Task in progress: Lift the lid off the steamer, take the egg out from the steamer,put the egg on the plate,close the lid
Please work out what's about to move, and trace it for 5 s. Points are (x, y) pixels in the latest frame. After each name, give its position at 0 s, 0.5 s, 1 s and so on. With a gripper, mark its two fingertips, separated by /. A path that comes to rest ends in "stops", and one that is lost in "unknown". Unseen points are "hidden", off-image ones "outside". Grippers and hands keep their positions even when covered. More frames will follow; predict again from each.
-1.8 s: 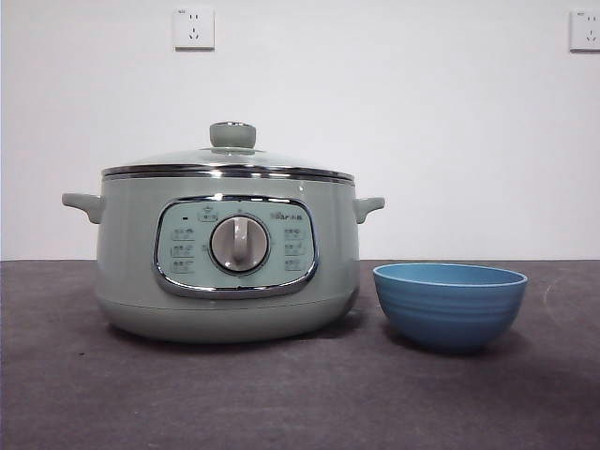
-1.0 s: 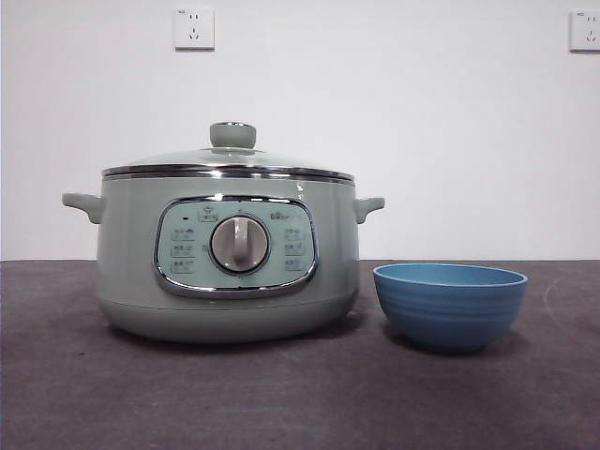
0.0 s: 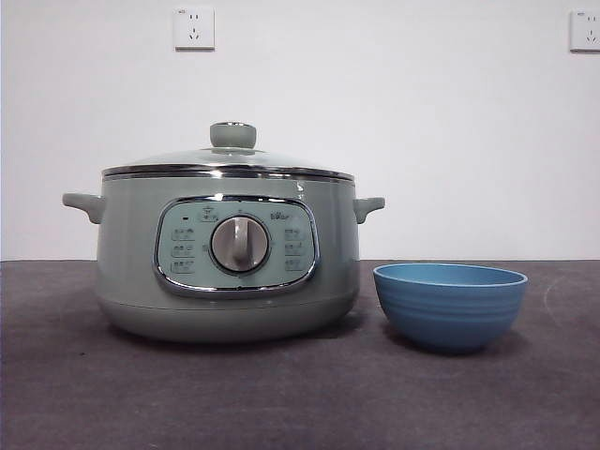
glass steamer lid with green knob: (229, 157) (229, 157) (229, 157) (229, 157) (229, 157) (229, 157) (229, 157) (229, 157) (228, 147) (202, 85) (152, 0)
left gripper: outside outside (52, 6)/(108, 0) (121, 37)/(181, 7) (187, 109)/(250, 81) (205, 141)/(270, 123) (208, 144)/(267, 134) (211, 145)/(260, 142) (211, 131)/(256, 129) (207, 103)/(253, 100) outside

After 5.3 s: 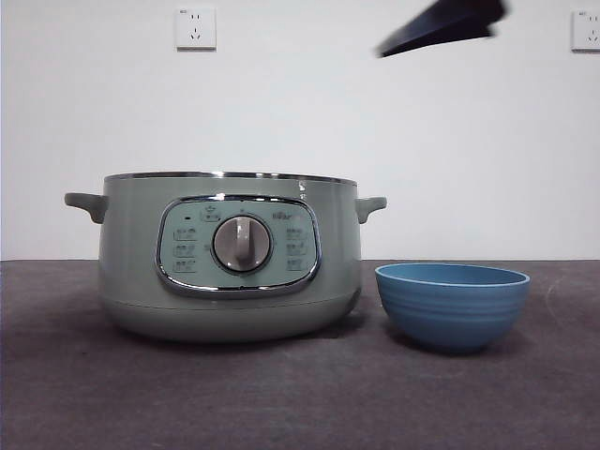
brown egg: hidden hidden hidden hidden hidden hidden (366, 107) (459, 152) hidden hidden hidden
right gripper: (317, 0)/(379, 53) (209, 98)/(283, 144) (199, 209)/(272, 229) (207, 227)/(265, 241) (219, 232)/(260, 240) (225, 201)/(267, 207) (340, 106)/(390, 102) (430, 152)/(482, 146) (422, 260)/(469, 257) (410, 314)/(451, 314) (395, 205)/(462, 218)

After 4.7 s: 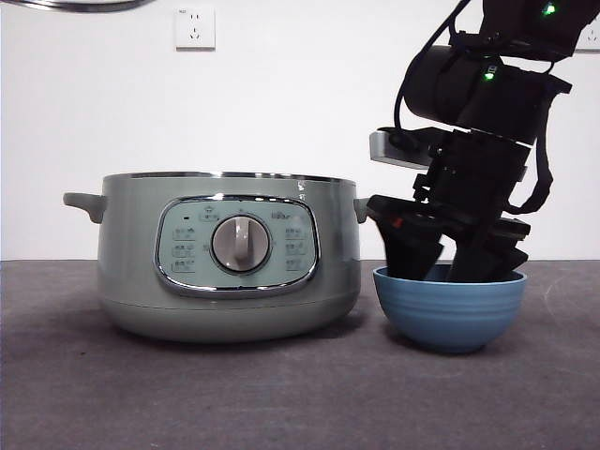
glass steamer lid with green knob: (70, 0) (140, 17) (218, 131) (228, 146) (231, 156) stops
left gripper: outside outside (205, 99)/(251, 103) (214, 124)/(259, 127) (215, 143)/(260, 143) (214, 145)/(259, 145) (207, 149)/(264, 145) (174, 79)/(234, 62) (155, 37)/(217, 13) outside outside
right gripper: (398, 311)/(459, 317) (393, 115)/(464, 134) outside outside outside outside outside outside outside outside outside

